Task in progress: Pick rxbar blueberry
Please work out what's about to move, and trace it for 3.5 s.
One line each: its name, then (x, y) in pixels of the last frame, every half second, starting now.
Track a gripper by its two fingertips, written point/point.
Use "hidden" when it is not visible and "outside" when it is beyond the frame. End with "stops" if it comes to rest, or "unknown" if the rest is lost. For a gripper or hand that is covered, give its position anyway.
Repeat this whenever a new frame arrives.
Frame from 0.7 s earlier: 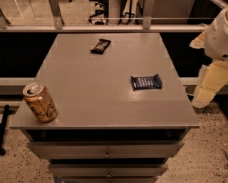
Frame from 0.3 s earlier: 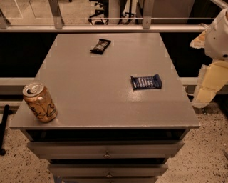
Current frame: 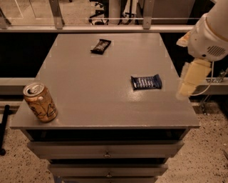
blue RXBAR snack bar: (146, 83) (146, 83) (146, 83) (146, 83) (147, 80) (148, 74) (151, 66) (153, 59)
robot gripper: (181, 98)/(177, 43) (159, 87)/(161, 44) (150, 86)/(154, 48) (147, 88)/(150, 57) (146, 85)/(148, 66) (147, 78)/(149, 67) (150, 70)/(152, 59) (154, 61)/(156, 51)

